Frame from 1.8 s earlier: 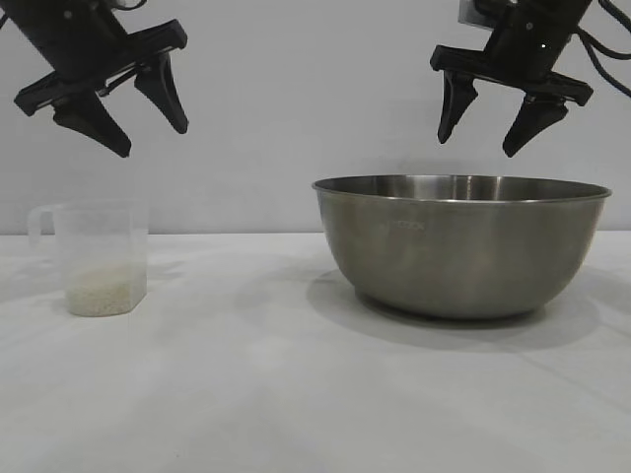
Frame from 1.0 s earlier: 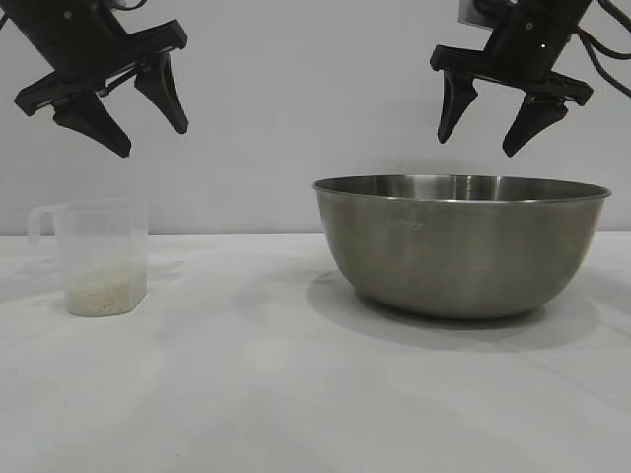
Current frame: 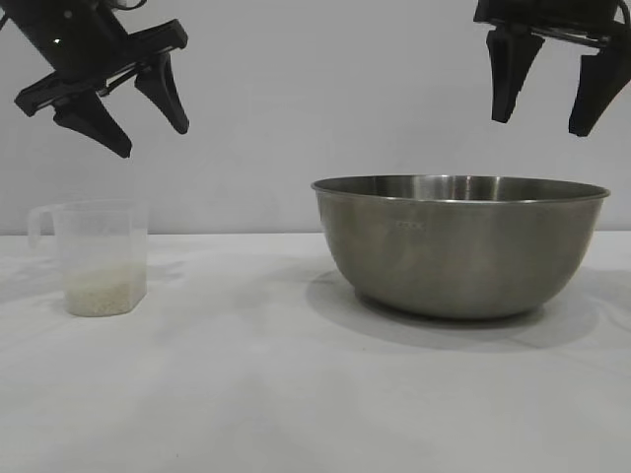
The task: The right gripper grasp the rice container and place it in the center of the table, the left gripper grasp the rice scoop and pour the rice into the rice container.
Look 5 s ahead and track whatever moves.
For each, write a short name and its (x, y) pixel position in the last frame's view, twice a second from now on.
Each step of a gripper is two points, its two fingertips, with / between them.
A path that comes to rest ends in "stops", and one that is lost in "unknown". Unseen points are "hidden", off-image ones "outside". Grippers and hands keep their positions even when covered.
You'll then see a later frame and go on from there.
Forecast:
stainless steel bowl: (461, 245) (430, 244) (398, 242) (369, 241) (352, 246) (338, 249) stops
left gripper: (126, 155)/(183, 131) (127, 155)/(184, 131) (127, 155)/(184, 132) (127, 156)/(184, 132) (127, 156)/(184, 132) (127, 156)/(184, 132) (128, 156)/(185, 133) (128, 157)/(185, 133) (128, 157)/(185, 133) (126, 153)/(183, 130) (116, 134)/(172, 116)
right gripper: (501, 121)/(579, 135) (495, 162)/(549, 172) (489, 202)/(520, 210) (476, 233)/(495, 240) (433, 226)/(491, 242) (408, 202)/(496, 225) (456, 74)/(538, 92) outside outside outside outside

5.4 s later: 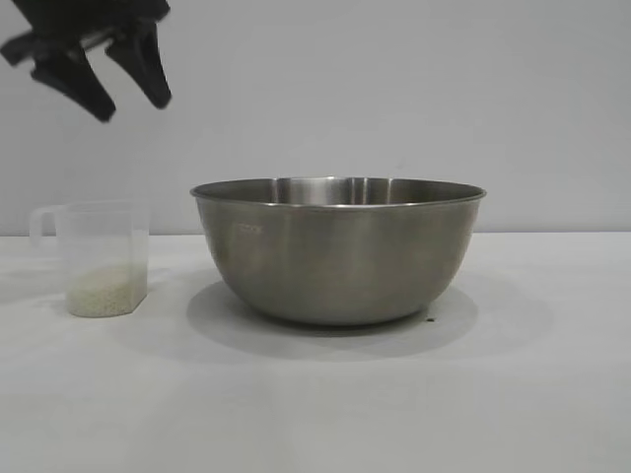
left gripper: (107, 119)/(164, 105) (79, 50)/(135, 37) outside outside outside outside outside outside (39, 228)/(36, 196) (63, 226)/(51, 215) (87, 223)/(67, 233)

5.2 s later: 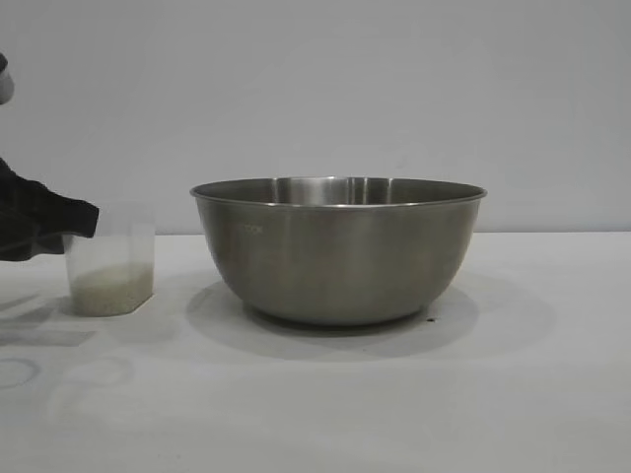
clear plastic measuring cup: (107, 257) (117, 256) (120, 232) (149, 171) (215, 112) (267, 66) (279, 72) (287, 87) (286, 106) (289, 114) (295, 107)
left gripper: (95, 223)/(72, 239) (110, 237)/(92, 239) (118, 209)/(102, 206) (151, 135)/(136, 133) (218, 58)/(207, 58) (274, 1)/(266, 4) (308, 7)/(302, 15) (339, 19)/(335, 34) (342, 47)/(336, 61) (349, 61)/(342, 74) (353, 50)/(346, 62)

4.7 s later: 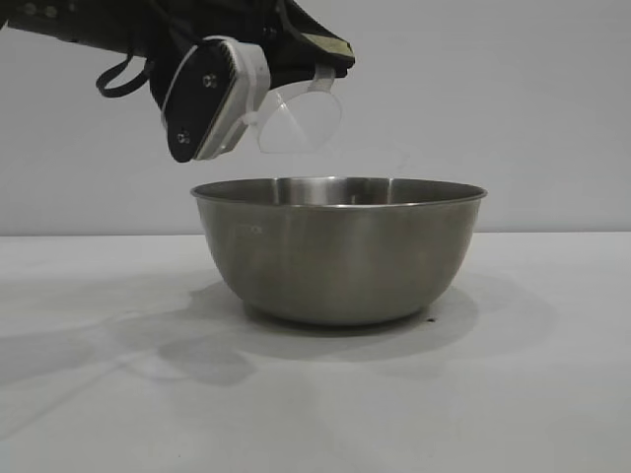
clear plastic measuring cup: (291, 113) (296, 102) (276, 61) (207, 74) (127, 131) (98, 163) (110, 224) (119, 253) stops
left gripper: (353, 60)/(345, 73) (351, 43)/(344, 55) (298, 2)/(290, 10) (224, 77)/(210, 65) (144, 118)/(129, 111) (103, 132)/(88, 130) (103, 195)/(86, 197) (84, 236)/(71, 251) (64, 235)/(54, 204) (54, 153)/(31, 106) (21, 107)/(0, 64)

